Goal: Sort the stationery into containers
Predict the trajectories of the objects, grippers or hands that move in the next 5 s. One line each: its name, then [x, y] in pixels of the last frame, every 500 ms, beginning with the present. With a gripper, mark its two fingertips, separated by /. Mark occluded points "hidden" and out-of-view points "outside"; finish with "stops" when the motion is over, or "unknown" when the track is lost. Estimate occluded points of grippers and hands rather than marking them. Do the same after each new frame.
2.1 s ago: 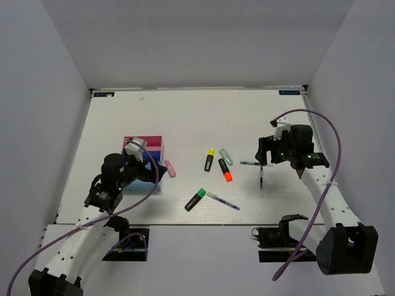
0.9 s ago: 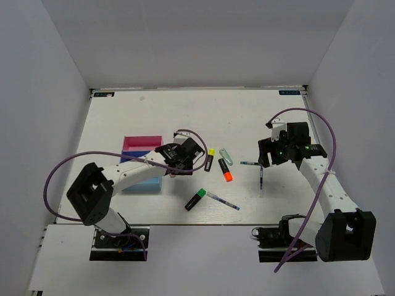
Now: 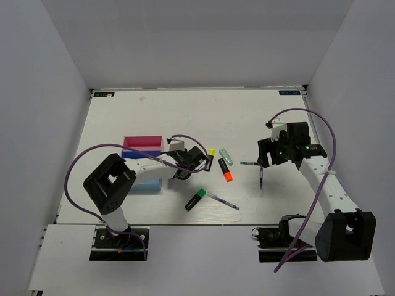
pink correction tape: hidden hidden hidden hidden hidden [160, 146] [153, 144] [152, 147] stops
robot's left gripper: [166, 169]/[179, 167] [166, 169]/[178, 166] [171, 167]/[178, 165] [178, 166]/[183, 165] [178, 151]/[183, 149] [155, 143]/[160, 139] [145, 143]/[149, 139] [143, 145]/[147, 142] [139, 148]/[147, 142] [179, 147]/[192, 148] [203, 165]/[213, 169]

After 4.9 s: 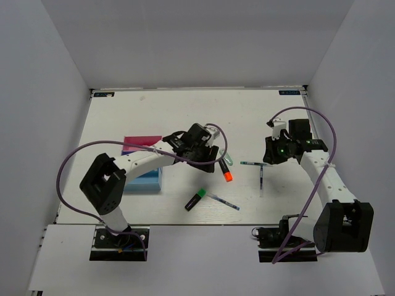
pale green correction tape: [226, 157] [226, 157] [226, 157] [226, 157] [226, 157] [225, 157] [219, 159] [214, 161] [203, 161] [164, 144] [147, 143]
robot's left gripper: [202, 166]/[213, 170] [200, 164]/[211, 169] [222, 153]/[228, 153] [224, 153]/[234, 151] [221, 155]/[230, 153] [220, 157]/[229, 155] [210, 163]/[218, 162] [208, 165]/[212, 165] [206, 169]/[211, 169] [161, 148]/[165, 145] [143, 143]/[147, 140]
robot's right gripper: [264, 160]/[267, 159] [262, 160]/[270, 158] [260, 158]/[268, 156] [261, 157]/[269, 155] [261, 157]/[270, 154] [262, 155]/[271, 152] [263, 154]/[272, 151] [263, 154]/[271, 152] [265, 153]/[268, 152] [265, 155]/[265, 155] [265, 155]/[265, 155]

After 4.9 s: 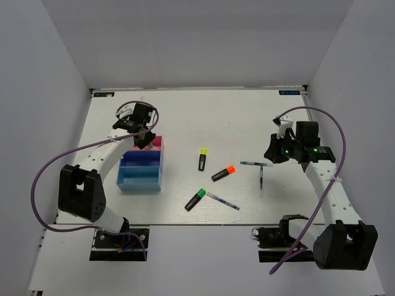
pale green correction tape: [148, 142] [144, 145] [139, 148] hidden hidden [138, 149] stops
orange-capped highlighter: [223, 173] [223, 173] [223, 173] [223, 173] [223, 173] [223, 174] [198, 159] [159, 145] [145, 149] [146, 161] [144, 162]
robot's left gripper: [145, 144]/[149, 141] [141, 145]/[144, 141] [139, 148]/[147, 139] [159, 158]/[172, 158] [158, 183]/[171, 188] [156, 179]/[170, 186] [150, 167]/[164, 174] [144, 162]/[159, 171] [144, 166]/[159, 173] [146, 170]/[160, 176] [164, 180]/[169, 183]
robot's right gripper: [265, 155]/[265, 155] [265, 155]/[265, 155] [259, 157]/[269, 154] [240, 180]/[240, 167] [227, 179]/[222, 167] [224, 176]/[222, 172] [204, 161]/[203, 157] [153, 151]/[154, 147] [143, 152]/[144, 148] [142, 157]/[143, 148] [178, 130]/[178, 129]

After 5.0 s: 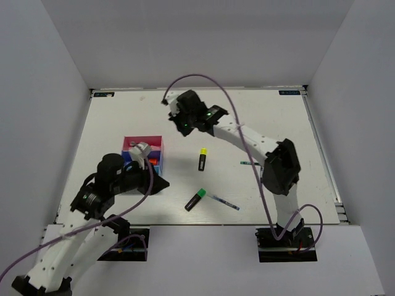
yellow-capped highlighter: [202, 159] [202, 159] [202, 159] [201, 159] [182, 166] [169, 172] hidden hidden hidden hidden hidden
robot's left gripper: [164, 180]/[169, 183] [172, 191]/[183, 198] [169, 193]/[180, 202] [167, 193]/[178, 202] [164, 188]/[175, 198] [162, 188]/[174, 199] [170, 188]/[171, 188] [167, 176]/[179, 180] [165, 172]/[176, 175] [164, 172]/[175, 175] [162, 174]/[173, 176]
robot's right gripper: [178, 130]/[178, 129] [203, 154]/[211, 151] [197, 159]/[206, 157] [200, 159]/[203, 159] [197, 155]/[197, 155] [189, 157]/[193, 155] [198, 154]/[202, 153] [227, 153]/[231, 153] [230, 151]/[234, 151] [232, 151]/[236, 151] [234, 149]/[238, 150]

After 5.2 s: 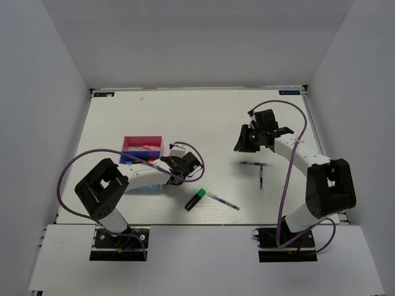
robot's left gripper: [162, 176]/[172, 177] [166, 176]/[177, 178] [169, 178]/[179, 178] [168, 177]/[178, 177] [170, 176]/[180, 173] [176, 174]/[181, 173] [182, 178]/[187, 178] [165, 158]/[171, 155] [146, 157]/[150, 153] [141, 162]/[145, 158] [145, 160]/[147, 159]
robot's right gripper: [235, 149]/[238, 150] [236, 148]/[240, 149] [238, 147]/[241, 148] [239, 145]/[243, 146] [242, 144]/[245, 145] [245, 144]/[248, 145] [245, 143]/[248, 145] [245, 144]/[248, 146] [248, 142]/[251, 144] [249, 142]/[252, 144] [244, 143]/[250, 145]

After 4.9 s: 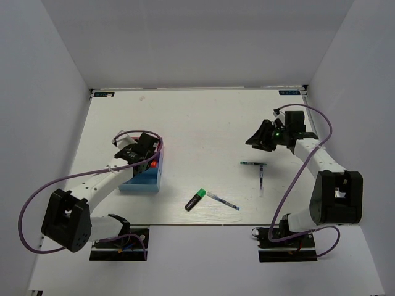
green-capped highlighter: [195, 200] [195, 200] [195, 200] [191, 199] [180, 186] [169, 173] [156, 163] [151, 162] [147, 160] hidden [147, 160]
robot's left gripper: [141, 163]/[147, 156] [164, 164]/[181, 164] [143, 178]/[160, 184] [140, 181]/[157, 188] [136, 184]/[153, 190] [125, 176]/[143, 180] [122, 175]/[141, 179] [124, 176]/[142, 180] [151, 180]/[151, 180] [186, 182]/[200, 193] [212, 190]/[213, 198]
robot's right gripper: [246, 142]/[252, 145] [220, 179]/[217, 168] [207, 204]/[198, 195] [200, 201]/[192, 192] [195, 196]/[191, 192] [180, 181]/[178, 176] [149, 157]/[149, 152] [147, 161]/[148, 154] [159, 137]/[159, 137] [227, 150]/[239, 143] [247, 161]/[247, 161]

